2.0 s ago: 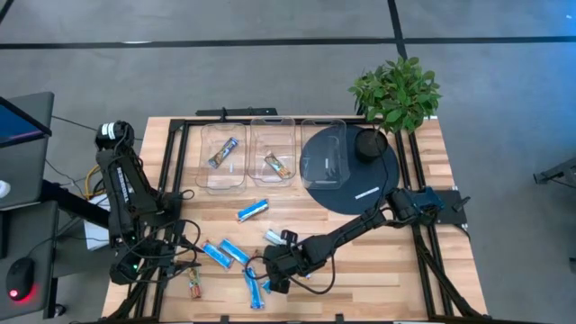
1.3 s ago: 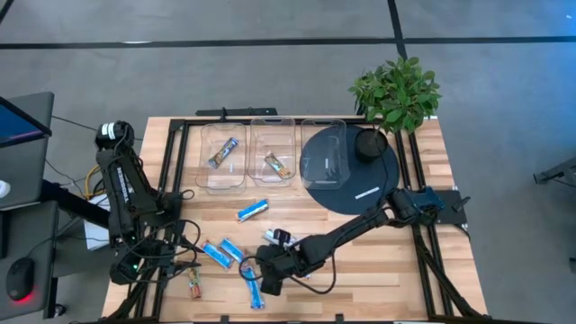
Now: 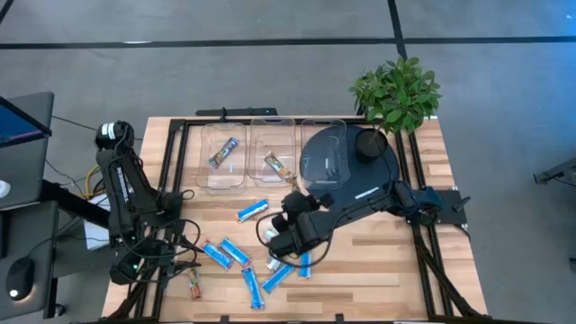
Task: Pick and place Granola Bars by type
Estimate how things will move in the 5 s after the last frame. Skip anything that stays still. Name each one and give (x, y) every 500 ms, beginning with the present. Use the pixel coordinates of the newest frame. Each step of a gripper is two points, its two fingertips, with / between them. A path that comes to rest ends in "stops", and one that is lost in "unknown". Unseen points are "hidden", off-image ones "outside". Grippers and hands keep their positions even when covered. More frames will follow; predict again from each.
blue granola bar with colorful face: (298, 194) (303, 188) (308, 181) (312, 175) hidden hidden hidden hidden hidden (313, 171) (313, 171)
robot's left gripper: (204, 253)/(201, 265) (204, 254)/(201, 265) (204, 254)/(201, 265) (205, 253)/(202, 264) (205, 253)/(202, 264) (205, 252)/(202, 264) (205, 252)/(202, 264) (205, 252)/(202, 264) (205, 252)/(202, 263) (206, 251)/(203, 262) (215, 246)/(212, 257)
robot's right gripper: (296, 198)/(301, 195) (297, 189)/(302, 186) (310, 185)/(315, 183) (311, 182)/(316, 180) (309, 172)/(314, 171) (312, 162)/(318, 161) (312, 160)/(317, 158) (308, 159)/(321, 156) (292, 179)/(303, 171) (290, 230)/(298, 218) (289, 266)/(295, 251)

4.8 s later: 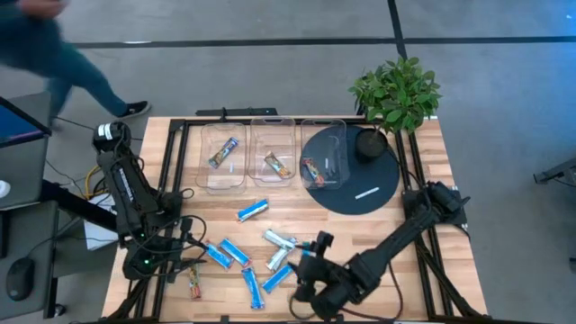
blue granola bar: (216, 256) (216, 256) (216, 256) (224, 257) (242, 249) (250, 242) stops
blue granola bar with colorful face: (235, 252) (235, 252) (235, 252) (239, 253) (257, 238) (268, 228) stops
robot's left gripper: (210, 249)/(208, 260) (221, 243)/(219, 253) (228, 246)/(223, 255) (228, 250)/(224, 259) (254, 232)/(253, 242) (249, 233)/(247, 243) (240, 213)/(242, 223) (247, 208)/(249, 217) (250, 209)/(251, 219) (250, 212)/(251, 220) (250, 215)/(250, 221)
robot's right gripper: (288, 261)/(294, 246) (288, 264)/(294, 248) (287, 262)/(293, 246) (286, 267)/(291, 252) (284, 267)/(289, 252) (279, 255)/(286, 242) (280, 242)/(288, 231) (274, 249)/(281, 236) (273, 253)/(280, 240) stops

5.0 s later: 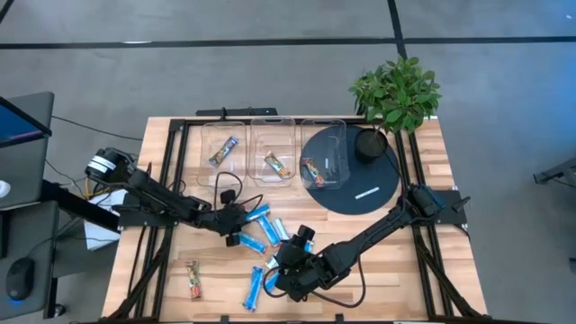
blue granola bar: (255, 214) (262, 220) (262, 189) (267, 149) (276, 146) (268, 159) stops
robot's left gripper: (250, 215)/(250, 221) (257, 220)/(257, 227) (259, 192)/(261, 199) (263, 151)/(267, 156) (273, 148)/(277, 153) (270, 149)/(275, 158) (243, 181)/(243, 193) (219, 200)/(216, 213) (215, 211)/(211, 224) (219, 214)/(215, 227) (226, 230)/(221, 243)
robot's right gripper: (275, 256)/(281, 242) (276, 260)/(281, 245) (277, 262)/(282, 248) (277, 262)/(282, 247) (279, 264)/(283, 249) (284, 261)/(289, 247) (290, 262)/(297, 250) (294, 263)/(305, 255) (299, 259)/(310, 252) (276, 263)/(283, 250) (279, 276)/(283, 262)

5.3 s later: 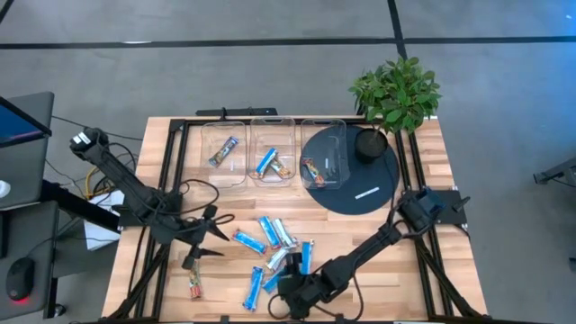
blue granola bar: (278, 277) (278, 273) (278, 272) (284, 264) hidden hidden (284, 263) stops
robot's right gripper: (280, 290)/(279, 276) (278, 287)/(276, 273) (277, 276)/(276, 262) (281, 256)/(284, 243) (270, 248)/(275, 237) (257, 261)/(259, 248) (255, 244)/(259, 232) (262, 235)/(267, 224) (262, 236)/(268, 226) (269, 234)/(274, 227) (269, 236)/(270, 234)

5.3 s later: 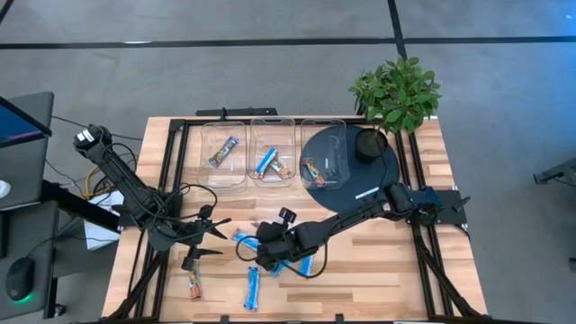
blue granola bar with colorful face: (268, 232) (299, 200) hidden hidden hidden hidden (320, 155) stops
robot's left gripper: (227, 240)/(223, 253) (227, 240)/(223, 253) (227, 239)/(223, 252) (227, 238)/(223, 251) (227, 238)/(223, 251) (227, 237)/(223, 251) (227, 262)/(220, 274) (246, 285)/(238, 294) (256, 285)/(248, 291) (260, 282)/(251, 288) (263, 270)/(261, 272)
robot's right gripper: (264, 234)/(265, 232) (297, 198)/(299, 197) (304, 168)/(306, 167) (313, 150)/(315, 149) (311, 151)/(317, 147) (305, 152)/(315, 145) (295, 187)/(304, 178) (305, 244)/(313, 233) (307, 253)/(314, 244) (298, 251)/(304, 243) (298, 258)/(304, 249)

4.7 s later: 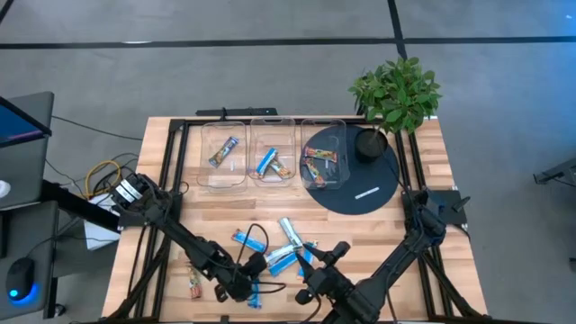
blue granola bar: (253, 288) (259, 274) (255, 247) (242, 197) (234, 152) hidden (230, 146) (231, 155) stops
robot's left gripper: (260, 279)/(253, 285) (262, 270)/(261, 272) (260, 253)/(259, 255) (241, 192)/(241, 193) (223, 149)/(224, 151) (233, 139)/(234, 141) (225, 141)/(227, 142) (224, 144)/(229, 149) (225, 148)/(230, 157) (214, 172)/(214, 183) (209, 200)/(205, 213)
robot's right gripper: (297, 253)/(303, 245) (299, 259)/(305, 251) (299, 259)/(305, 251) (298, 257)/(304, 249) (297, 256)/(303, 248) (295, 253)/(301, 245) (295, 253)/(301, 245) (294, 251)/(300, 243) (296, 238)/(301, 232) (281, 229)/(286, 222) (283, 231)/(290, 221)

